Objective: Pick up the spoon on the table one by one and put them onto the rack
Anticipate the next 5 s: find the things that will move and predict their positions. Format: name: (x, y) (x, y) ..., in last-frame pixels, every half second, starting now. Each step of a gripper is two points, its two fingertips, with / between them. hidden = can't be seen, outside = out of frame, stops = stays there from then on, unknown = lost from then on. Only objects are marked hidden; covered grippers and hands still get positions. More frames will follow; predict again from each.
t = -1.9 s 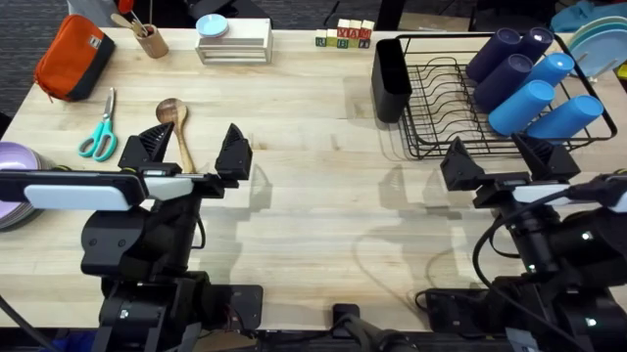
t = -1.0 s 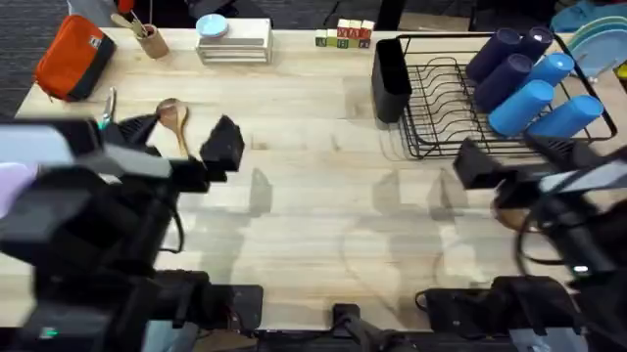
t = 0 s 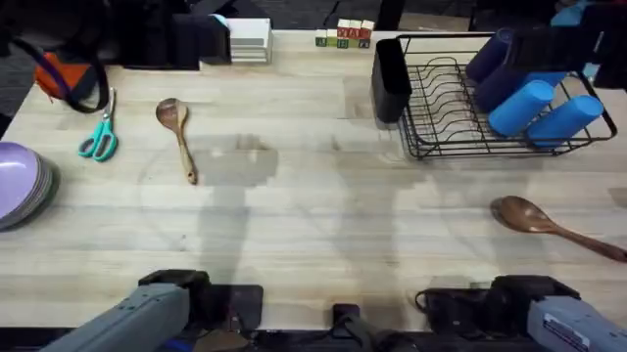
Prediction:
robot's right gripper: (516, 49)/(587, 50) (510, 94)/(580, 89) (562, 149)/outside (604, 176)/outside (625, 191)/outside (623, 203)/outside (625, 212)/outside outside (625, 217)/outside (611, 218)/outside (586, 228)/(621, 202)

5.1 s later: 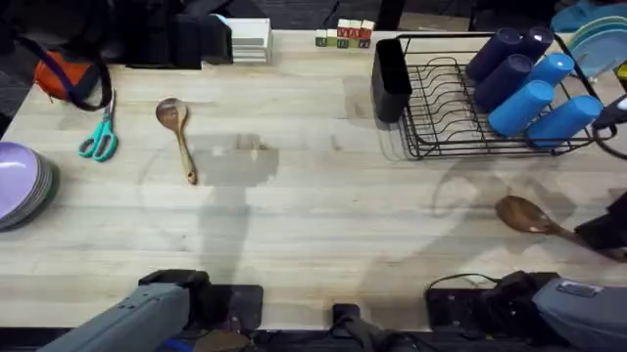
dark wooden spoon: (558, 230) (558, 230) (558, 230) (559, 230) (561, 230) (562, 230) (570, 216) (559, 204) (533, 198) (490, 186) (454, 181)
robot's right gripper: (577, 231)/(612, 205) (555, 233)/(589, 208) (540, 241)/(569, 215) (543, 240)/(566, 219) (556, 231)/(560, 227) (558, 230)/(558, 229) (569, 218)/(569, 218) (557, 205)/(557, 205) (528, 197)/(528, 197) (483, 188)/(483, 188) (446, 185)/(446, 185)

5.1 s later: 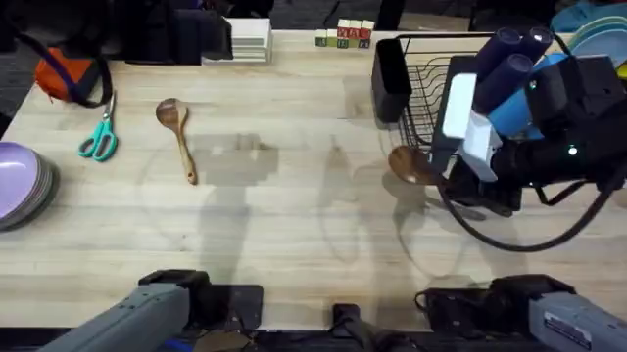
dark wooden spoon: (450, 180) (436, 134) (425, 76) (413, 27) (395, 17) (389, 29) (388, 42) (387, 43) (384, 44) (380, 45) (378, 46)
robot's right gripper: (444, 184)/(444, 184) (435, 144)/(435, 144) (427, 81)/(427, 81) (410, 15)/(410, 15) (389, 10)/(389, 10) (383, 39)/(383, 39) (384, 64)/(384, 64) (383, 65)/(383, 64) (372, 73)/(399, 39) (383, 66)/(414, 25) (421, 67)/(468, 33)

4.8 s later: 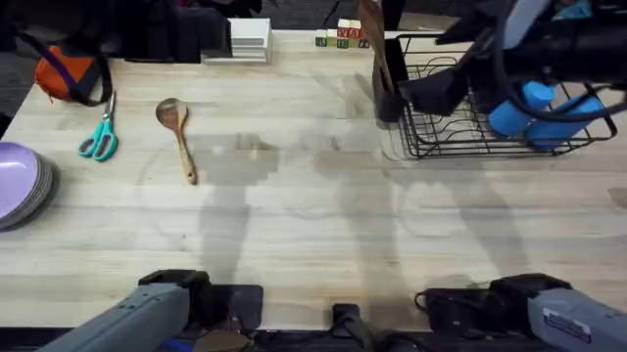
robot's left gripper: (145, 46)/(212, 47) (144, 46)/(211, 47) (87, 60)/(162, 57) (55, 97)/(118, 72) (111, 116)/(158, 94) (131, 124)/(173, 101) (144, 126)/(186, 108) (152, 139)/(191, 120) (158, 144)/(195, 126) (167, 139)/(184, 130) (176, 133)/(177, 133)
robot's right gripper: (401, 76)/(437, 38) (477, 37)/(547, 20) (514, 45)/(591, 43) (514, 45)/(590, 43) (514, 45)/(591, 43) (514, 45)/(591, 43) (504, 49)/(578, 47) (493, 52)/(563, 50) stops

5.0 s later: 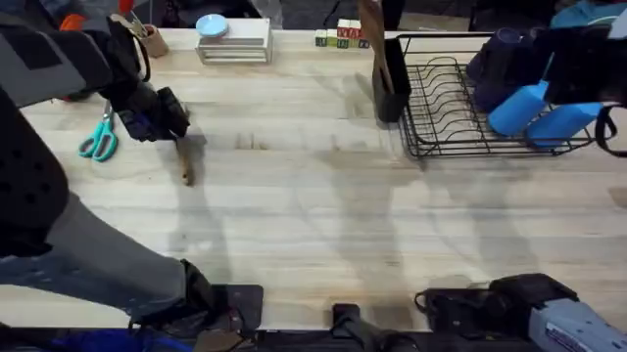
light wooden spoon: (179, 138) (187, 137) (211, 83) (252, 32) (301, 8) (340, 2) (395, 5) (428, 10) (433, 18) (430, 33) (427, 47)
robot's left gripper: (176, 133)/(177, 133) (185, 133)/(185, 133) (199, 84)/(199, 83) (253, 26)/(253, 26) outside outside outside outside outside (440, 22)/(440, 22) (422, 57)/(422, 57)

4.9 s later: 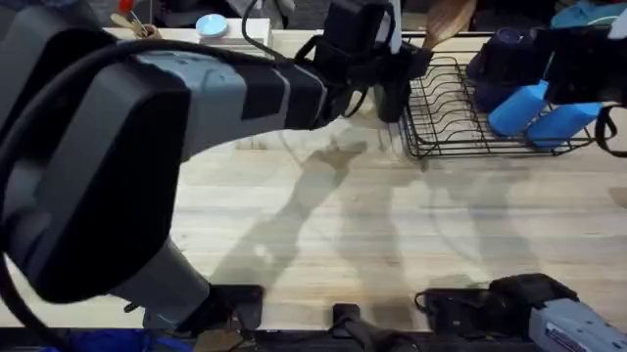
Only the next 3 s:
light wooden spoon: (428, 46) (420, 51) (411, 45) (405, 43) (394, 43) (382, 45) (380, 44)
robot's left gripper: (425, 52)/(425, 52) (417, 63)/(417, 63) (395, 61)/(437, 77) (395, 59)/(437, 75) (388, 52)/(434, 69) (331, 10)/(392, 32) (206, 38)/(275, 54)
robot's right gripper: (493, 52)/(563, 50) (493, 52)/(563, 50) (493, 52)/(563, 50) (493, 52)/(563, 50) (493, 52)/(563, 50) (493, 52)/(563, 50) (486, 74)/(553, 75)

